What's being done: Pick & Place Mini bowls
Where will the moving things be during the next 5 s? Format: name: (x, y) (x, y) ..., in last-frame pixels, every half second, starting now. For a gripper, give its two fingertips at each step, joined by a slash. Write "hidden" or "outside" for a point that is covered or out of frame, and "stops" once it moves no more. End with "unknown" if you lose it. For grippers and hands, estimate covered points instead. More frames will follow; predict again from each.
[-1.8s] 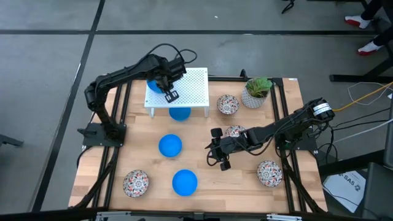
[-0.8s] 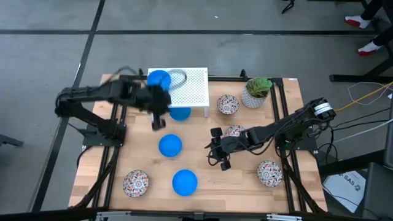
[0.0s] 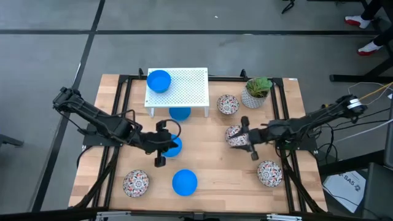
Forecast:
blue plastic bowl: (170, 145) (170, 145) (170, 145) (170, 145) (170, 145) (170, 145) (170, 145) (169, 145) (167, 144) (176, 147) (191, 146)
robot's left gripper: (179, 146)/(179, 146) (181, 146)/(181, 146) (181, 149)/(181, 149) (173, 156)/(173, 157) (169, 156)/(169, 157) (168, 153)/(167, 157) (167, 153)/(165, 158) (165, 154)/(165, 154) (164, 155)/(164, 155) (175, 159)/(175, 159) (187, 161)/(186, 161)
robot's right gripper: (231, 147)/(229, 139) (244, 142)/(242, 134) (242, 127)/(243, 120) stops

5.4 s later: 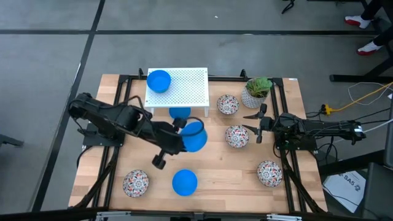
blue plastic bowl: (193, 137) (190, 121) (171, 86) (156, 60) (159, 65) (162, 70) (157, 74) (155, 76) (156, 76) (157, 78) (159, 80)
robot's left gripper: (187, 150)/(187, 150) (185, 135)/(185, 135) (168, 100)/(168, 100) (160, 71)/(160, 71) (163, 73)/(163, 73) (165, 82)/(165, 83) (161, 84)/(161, 84) (161, 84)/(161, 84) (162, 83)/(162, 83) (164, 85)/(164, 86) (162, 83)/(163, 86)

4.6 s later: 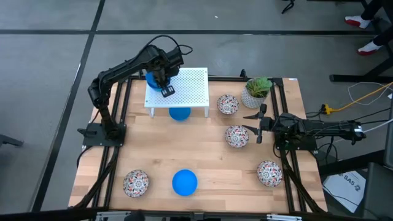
robot's left gripper: (164, 85)/(164, 86) (163, 84)/(164, 88) (164, 80)/(165, 83) (172, 97)/(172, 97) (179, 135)/(179, 135) (177, 168)/(176, 169) (179, 183)/(176, 187) (185, 188)/(180, 194) (183, 192)/(179, 197) (182, 193)/(180, 197) (182, 194)/(182, 194)

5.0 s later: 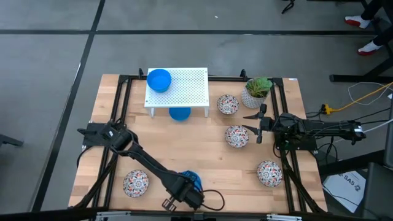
blue plastic bowl: (189, 183) (188, 171) (188, 162) (177, 129) (166, 95) (156, 66) (149, 53) (155, 57) (156, 67) (158, 75) (159, 77)
robot's left gripper: (182, 194)/(182, 194) (183, 182)/(183, 182) (181, 174)/(181, 174) (177, 142)/(177, 142) (168, 103)/(168, 103) (160, 81)/(160, 82) (156, 67)/(156, 67) (162, 68)/(162, 68) (161, 74)/(161, 74) (163, 80)/(163, 80) (165, 82)/(165, 82)

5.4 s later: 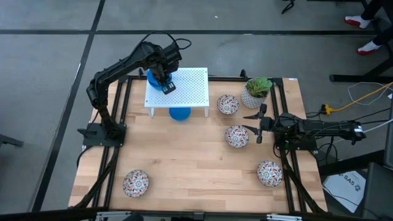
robot's left gripper: (165, 82)/(165, 82) (164, 80)/(165, 83) (164, 80)/(165, 83) (167, 86)/(167, 86) (176, 104)/(176, 104) (181, 125)/(181, 125) (183, 134)/(183, 134) (182, 137)/(182, 137) (177, 129)/(177, 129) (176, 130)/(176, 130) (180, 128)/(180, 131)

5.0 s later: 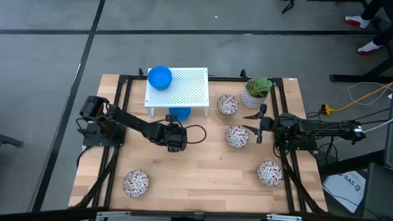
blue plastic bowl: (180, 110) (180, 110) (179, 111) (181, 118) (190, 133) (195, 134) (191, 112) (176, 86) (164, 68) (157, 55) (156, 52)
robot's left gripper: (180, 128)/(180, 131) (181, 121)/(182, 127) (180, 120)/(181, 125) (182, 126)/(182, 126) (191, 148)/(191, 148) (193, 146)/(193, 147) (190, 128)/(190, 128) (181, 99)/(181, 99) (172, 80)/(172, 80) (166, 63)/(166, 63) (166, 63)/(166, 63)

